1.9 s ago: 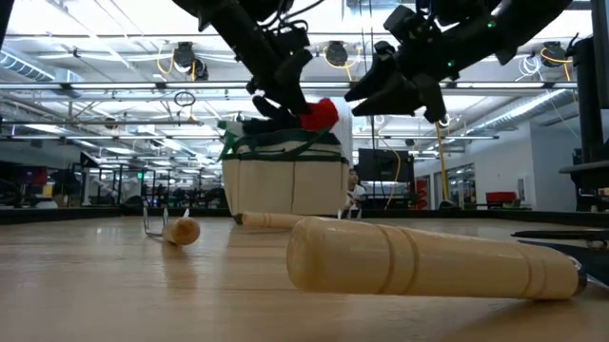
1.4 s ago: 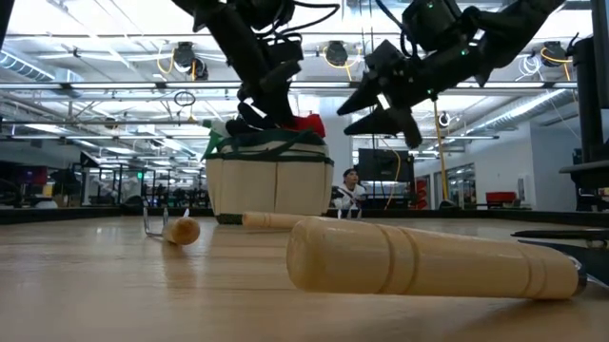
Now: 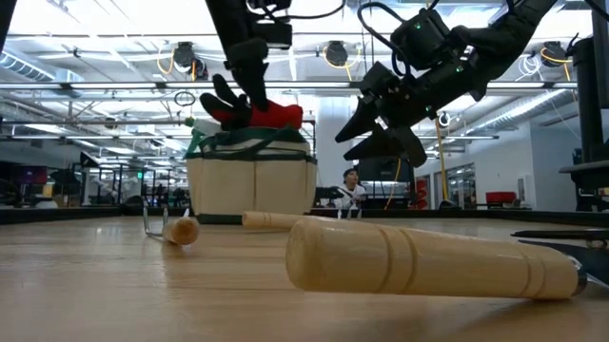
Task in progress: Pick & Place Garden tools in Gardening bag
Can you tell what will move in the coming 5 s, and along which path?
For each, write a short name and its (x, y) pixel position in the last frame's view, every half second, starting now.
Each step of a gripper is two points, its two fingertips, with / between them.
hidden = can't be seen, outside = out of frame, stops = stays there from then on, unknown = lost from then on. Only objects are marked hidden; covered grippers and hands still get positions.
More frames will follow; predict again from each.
beige and green gardening bag: (251, 177) (245, 177) (239, 177) (235, 177) (235, 177) (235, 176) (235, 176) (239, 175) stops
red and black gardening gloves: (252, 108) (235, 117) (230, 126) (229, 134) hidden hidden hidden hidden hidden hidden hidden
white and green spray bottle: (212, 136) (205, 136) (200, 135) (196, 134) (196, 134) (195, 132) (194, 125) (196, 124) (196, 124) (201, 124) (201, 128)
robot's left gripper: (266, 113)/(266, 113) (258, 139)/(258, 140) (254, 157)/(253, 157) (260, 164)/(257, 164) (257, 90)/(252, 90) (246, 113)/(242, 109) (288, 128)/(292, 120) (296, 91)/(301, 87) (304, 123)/(308, 116) (304, 210)/(311, 211) (298, 214)/(303, 216)
robot's right gripper: (346, 155)/(339, 140) (346, 155)/(339, 140) (346, 155)/(339, 140) (346, 155)/(339, 140) (344, 152)/(336, 138) (352, 152)/(341, 142) (360, 161)/(349, 153) (361, 162)/(350, 154) (364, 167)/(354, 160) (369, 172)/(360, 167) (371, 174)/(362, 169)

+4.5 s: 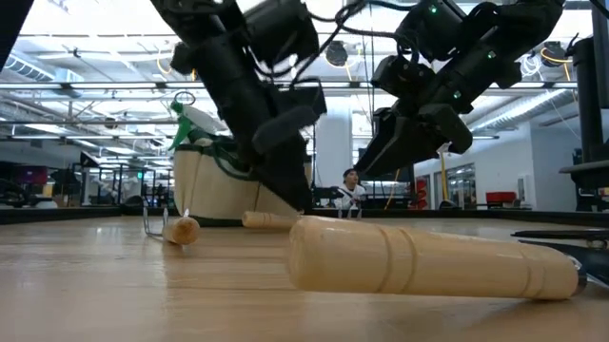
wooden-handled hand rake: (301, 219) (298, 220) (298, 220) (299, 219) (299, 219) (298, 219) (297, 217) (292, 202) (272, 136) (261, 96) hidden
robot's left gripper: (304, 210)/(311, 211) (298, 214)/(303, 216) (302, 172)/(306, 173) (301, 113)/(304, 108) (320, 198)/(321, 200) (308, 217)/(309, 221) (306, 226)/(306, 227) (305, 199)/(305, 197) (284, 81)/(285, 79) (271, 102)/(273, 103) (271, 120)/(274, 120)
robot's right gripper: (369, 172)/(360, 167) (371, 174)/(362, 169) (368, 172)/(359, 166) (368, 183)/(352, 171) (376, 190)/(360, 180) (384, 197)/(368, 186) (385, 198)/(369, 187) (384, 197)/(369, 187) stops

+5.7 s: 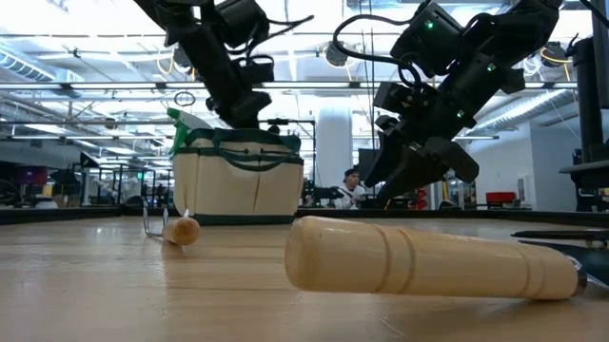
robot's left gripper: (259, 142)/(262, 143) (248, 144)/(253, 148) (271, 93)/(278, 89) (282, 117)/(284, 114) (291, 133)/(292, 133) (290, 131)/(290, 131) (273, 107)/(273, 107) (257, 115)/(257, 115) (249, 154)/(252, 155) (257, 151)/(257, 151) (257, 147)/(257, 147)
robot's right gripper: (380, 196)/(370, 184) (380, 196)/(370, 184) (379, 195)/(369, 183) (379, 195)/(368, 183) (379, 195)/(368, 183) (363, 181)/(356, 171) stops

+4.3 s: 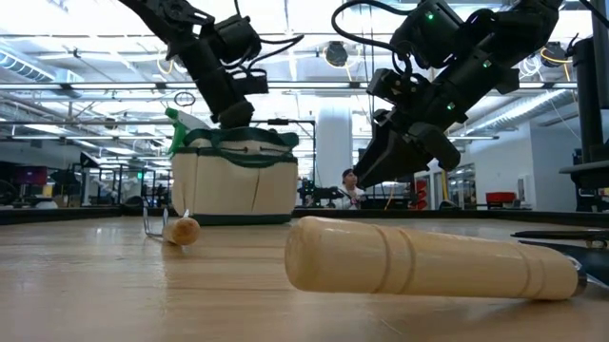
wooden-handled three-prong cultivator: (174, 228) (174, 228) (174, 228) (174, 228) (176, 229) (178, 230) (180, 231) (197, 224) (256, 107) (265, 104) (253, 127)
robot's left gripper: (254, 152)/(255, 153) (258, 147)/(258, 147) (255, 114)/(255, 114) (233, 75)/(229, 71) (228, 107)/(202, 97) (204, 205)/(170, 197) (184, 243)/(159, 240) (200, 230)/(189, 229) (262, 112)/(258, 113) (273, 100)/(276, 100) (257, 131)/(260, 132)
robot's right gripper: (364, 182)/(357, 172) (364, 182)/(357, 172) (364, 182)/(357, 172) (345, 149)/(336, 146) (348, 154)/(339, 151) (358, 167)/(349, 166) (366, 176)/(358, 175) (366, 176)/(358, 175) (369, 183)/(363, 180) stops

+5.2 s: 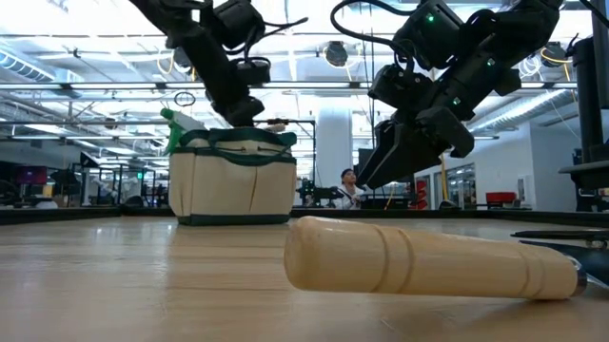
robot's left gripper: (253, 135)/(256, 138) (241, 133)/(244, 137) (239, 143)/(240, 147) (236, 142)/(238, 151) (244, 106)/(248, 116) (232, 71)/(234, 72) (163, 86)/(160, 73) outside outside outside outside
robot's right gripper: (370, 184)/(362, 180) (370, 184)/(362, 180) (370, 184)/(362, 180) (370, 184)/(362, 180) (368, 181)/(360, 178) (367, 165)/(358, 165) (397, 67)/(371, 83) (407, 70)/(376, 82) (398, 72)/(369, 80) (396, 77)/(368, 83) (396, 78)/(368, 83)

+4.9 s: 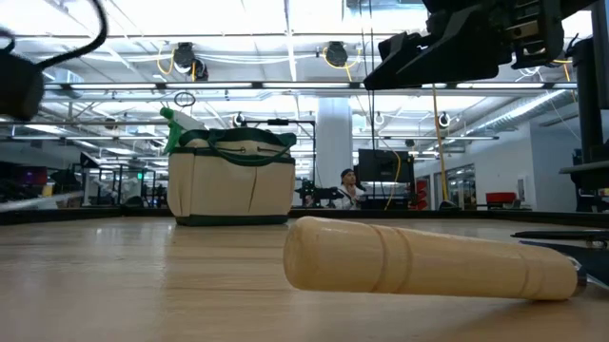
beige and green gardening bag: (231, 178) (231, 178) (231, 178) (230, 178) (222, 178) (221, 178) (221, 178) (221, 178) (214, 177) (208, 176) (203, 176)
white and green spray bottle: (189, 130) (189, 130) (189, 130) (187, 130) (180, 128) (178, 128) (178, 128) (178, 128) (171, 129) (164, 130) (159, 131)
wooden-handled metal trowel: (8, 207) (165, 131) (257, 93) (249, 112) hidden hidden hidden (215, 133) hidden hidden hidden
robot's left gripper: outside (200, 139)/(199, 138) (253, 89)/(256, 90) (239, 122)/(243, 123) (221, 148)/(223, 149) (222, 140)/(226, 143) (254, 122)/(259, 118) (250, 141)/(253, 137) (250, 148)/(251, 145) (244, 143)/(244, 143) (222, 138)/(222, 138)
robot's right gripper: (396, 77)/(368, 84) (397, 78)/(368, 82) (399, 85)/(370, 88) (392, 89)/(366, 93) (392, 92)/(367, 96) (390, 100)/(366, 103) (391, 104)/(367, 105) (394, 108)/(369, 109) (393, 108)/(369, 109) (392, 109)/(368, 110) (388, 111)/(366, 112)

